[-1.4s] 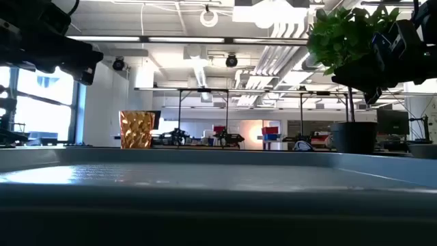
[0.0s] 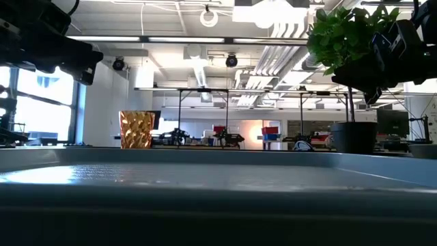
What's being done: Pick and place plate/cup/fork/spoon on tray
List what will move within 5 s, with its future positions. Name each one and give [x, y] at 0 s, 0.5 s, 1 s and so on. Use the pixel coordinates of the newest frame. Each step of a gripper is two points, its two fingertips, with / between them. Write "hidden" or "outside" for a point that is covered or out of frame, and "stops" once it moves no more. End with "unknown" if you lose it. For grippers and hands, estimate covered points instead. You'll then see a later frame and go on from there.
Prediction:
robot's right gripper: [334, 72]/[332, 78] [334, 72]/[332, 78] [334, 72]/[332, 78] [334, 72]/[332, 78] [333, 62]/[331, 70] [344, 1]/[340, 10] [371, 18]/[366, 27] [391, 41]/[382, 50] [415, 68]/[404, 77] [430, 93]/[415, 100] outside/[412, 130]

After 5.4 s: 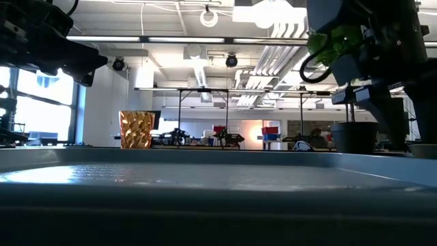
dark round plate: [427, 151] [427, 151] [427, 151] [431, 148] [377, 82] [314, 24] [226, 7] [190, 17] [154, 27] [138, 55] [135, 97]
robot's right gripper: [435, 153]/[406, 154] outside/[411, 169] [436, 168]/[434, 168] outside [434, 98]/[434, 98] [325, 65]/[325, 65] [255, 22]/[255, 22] [238, 20]/[238, 20] [257, 53]/[257, 53] [261, 108]/[261, 108] [253, 140]/[253, 140]

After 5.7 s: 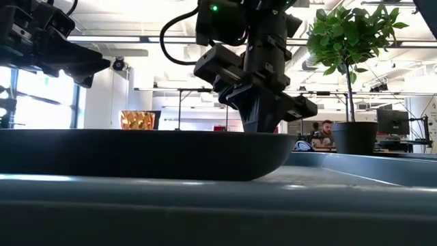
dark round plate: [130, 154] [127, 153] [126, 153] [126, 153] [126, 153] [135, 153] [161, 153] [204, 153] [231, 153] stops
blue-gray tray: [203, 184] [203, 184] [203, 184] [203, 184] [203, 184] [206, 184] [212, 184] [221, 184] [229, 184] stops
robot's left gripper: [109, 64]/[102, 59] [109, 64]/[102, 59] [109, 64]/[102, 58] [109, 63]/[102, 57] [109, 63]/[102, 57] [109, 63]/[102, 57] [109, 63]/[102, 57] [110, 64]/[103, 58] [112, 64]/[106, 58] [117, 38]/[114, 28] [119, 34]/[116, 23]
robot's right gripper: [252, 154]/[253, 154] [243, 137]/[255, 142] [253, 105]/[264, 110] [301, 100]/[314, 102] [352, 125]/[368, 126] [370, 166]/[388, 166] [393, 170]/[411, 169] [426, 168]/outside [430, 160]/outside [358, 105]/[372, 104] [315, 67]/[324, 66]

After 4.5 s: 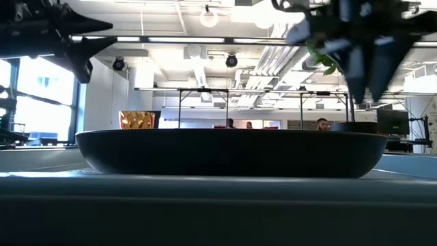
robot's left gripper: [117, 38]/[114, 28] [119, 34]/[116, 23] [117, 25]/[119, 14] [122, 1]/outside outside outside outside outside outside outside outside
robot's right gripper: [358, 105]/[372, 104] [315, 67]/[324, 66] [298, 55]/[304, 55] [295, 48]/[300, 48] [294, 48]/[298, 47] [292, 49]/[295, 48] [283, 49]/[286, 48] stops

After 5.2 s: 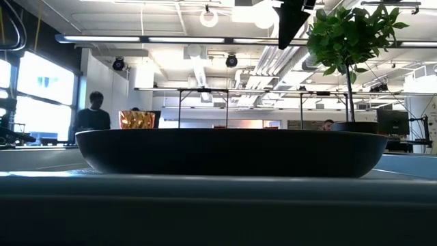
robot's right gripper: [280, 51]/[283, 50] [278, 50]/[280, 50] [278, 50]/[280, 50] [278, 50]/[280, 50] [277, 50]/[280, 50] [277, 50]/[279, 50] [275, 50]/[278, 50] [275, 50]/[277, 50] stops

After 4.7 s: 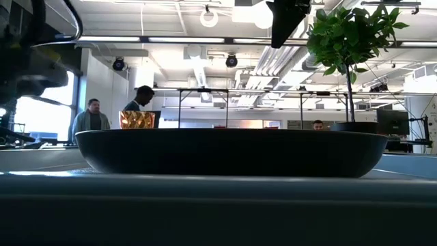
wooden-handled fork: [17, 146] [24, 107] [52, 111] [40, 139] [36, 162] [37, 166] stops
robot's left gripper: outside [12, 109]/[19, 107] [70, 115]/[76, 113] [56, 142]/[65, 140] [28, 168]/[38, 166] [15, 174]/[30, 172] [11, 171]/[35, 167] [22, 166]/[44, 162] [24, 138]/[41, 137] [100, 86]/[108, 83] [119, 71]/[122, 68]

